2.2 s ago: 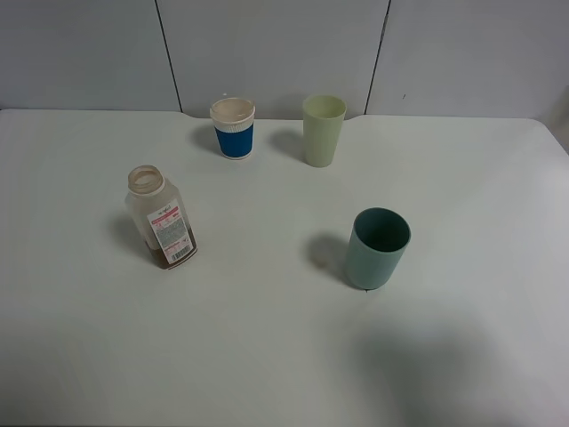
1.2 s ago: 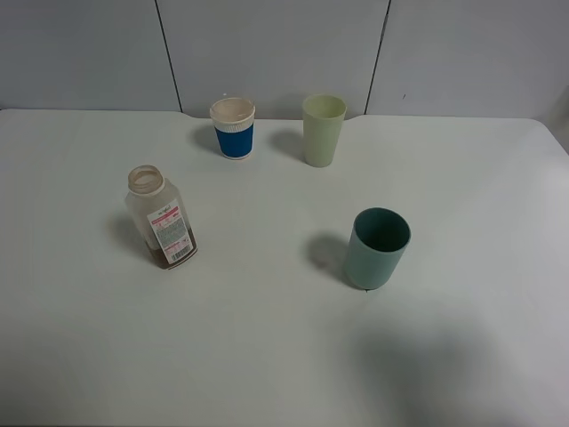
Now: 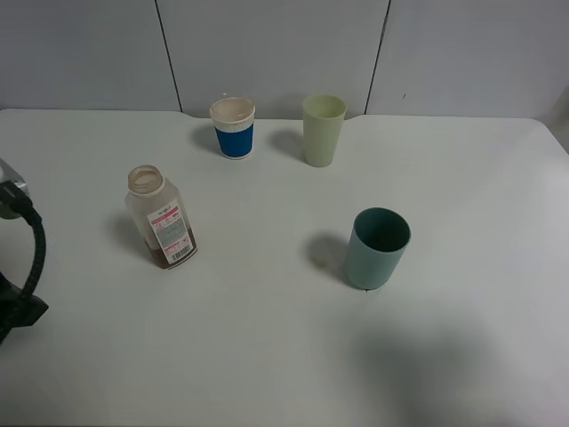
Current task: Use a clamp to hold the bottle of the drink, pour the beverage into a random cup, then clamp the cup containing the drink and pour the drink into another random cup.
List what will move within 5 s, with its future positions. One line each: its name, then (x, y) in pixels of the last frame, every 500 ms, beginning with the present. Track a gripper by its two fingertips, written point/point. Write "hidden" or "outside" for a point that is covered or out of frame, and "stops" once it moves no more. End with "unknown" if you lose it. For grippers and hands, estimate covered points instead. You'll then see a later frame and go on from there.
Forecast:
clear plastic drink bottle: (162, 220) (162, 220) (162, 220) (162, 220) (162, 220) (162, 220) (162, 220) (167, 222) (130, 191) (87, 155) (85, 138)
left gripper: (48, 307)/(0, 251) (93, 314)/(40, 253) (135, 283)/(87, 226) (153, 257)/(110, 206) (180, 247)/(136, 200) (203, 254)/(154, 208) (203, 248)/(157, 210) (189, 240)/(160, 217) (154, 211)/(126, 190) (116, 181)/(86, 157) (116, 162)/(84, 139)

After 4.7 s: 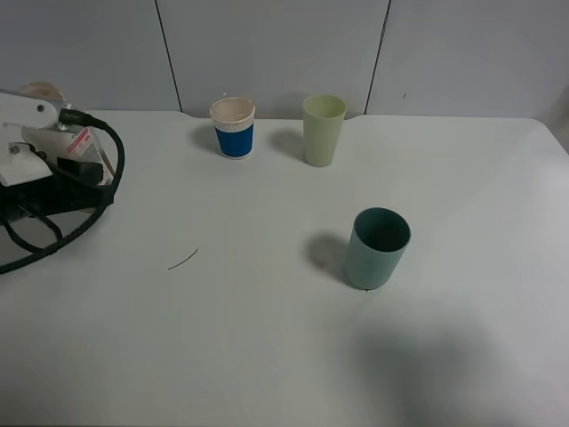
clear plastic drink bottle: (71, 142) (93, 136) (154, 126) (211, 143) (267, 159) (314, 173) (320, 172) (327, 172) (330, 177) (328, 182) (324, 180)
left gripper: (102, 170)/(71, 146) (124, 157)/(91, 135) (171, 153)/(139, 122) (224, 170)/(194, 134) (278, 186)/(249, 145) (321, 199)/(295, 154) (321, 196)/(300, 149) (320, 194)/(306, 145) (319, 198)/(314, 151) (314, 203)/(317, 160) (308, 199)/(316, 159)

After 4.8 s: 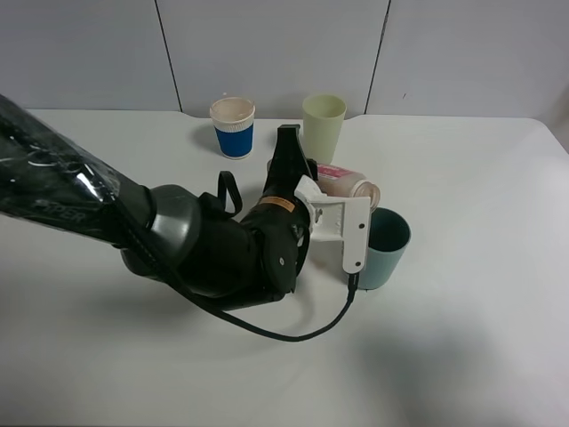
clear plastic drink bottle: (324, 181) (324, 177) (323, 173) (322, 168) (325, 165) (329, 165) (334, 165) (338, 165) (340, 165) (339, 162) (343, 161)
left gripper: (309, 201)/(315, 160) (308, 196)/(317, 157) (307, 192)/(319, 153) (307, 187)/(321, 151) (309, 186)/(325, 150) (314, 185)/(330, 150) (317, 184)/(335, 150) (320, 182)/(341, 149) (321, 181)/(342, 149) (320, 179)/(342, 148) (322, 176)/(347, 147)

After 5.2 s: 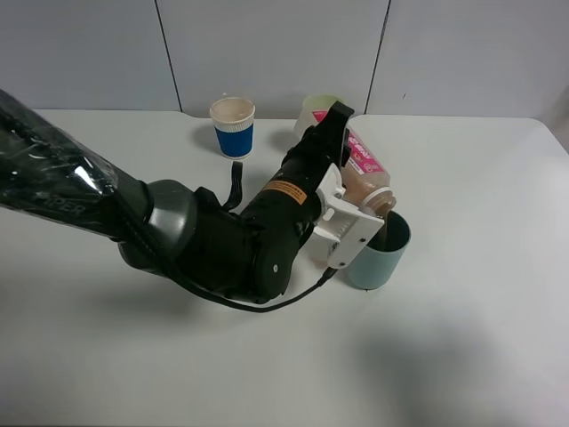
clear plastic drink bottle: (345, 160) (346, 158) (350, 156) (358, 154) (363, 152) (359, 153) (346, 156) (334, 160) (270, 145) (208, 166) (170, 181)
left gripper: (324, 175)/(349, 147) (324, 174)/(350, 146) (327, 170)/(355, 144) (332, 166)/(362, 144) (336, 165)/(366, 145) (336, 168)/(359, 143) (333, 179)/(336, 137) (329, 189)/(312, 131) (281, 173)/(251, 138) (225, 191)/(194, 162) (193, 204)/(161, 179)

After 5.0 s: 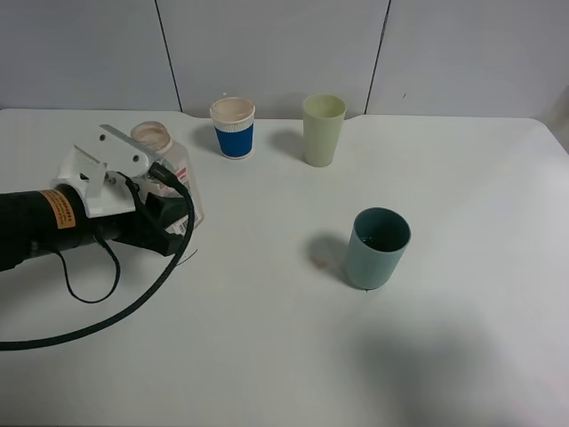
clear plastic drink bottle: (167, 182) (160, 196) (166, 210) (171, 219) (175, 225) (175, 225) stops
left gripper: (190, 206)/(158, 181) (182, 217)/(153, 194) (187, 227)/(159, 205) (190, 237)/(163, 215) (194, 243)/(167, 220) (198, 247)/(166, 217) (205, 259)/(161, 211) (207, 262)/(160, 209) (182, 235)/(124, 190) (146, 199)/(73, 163) outside

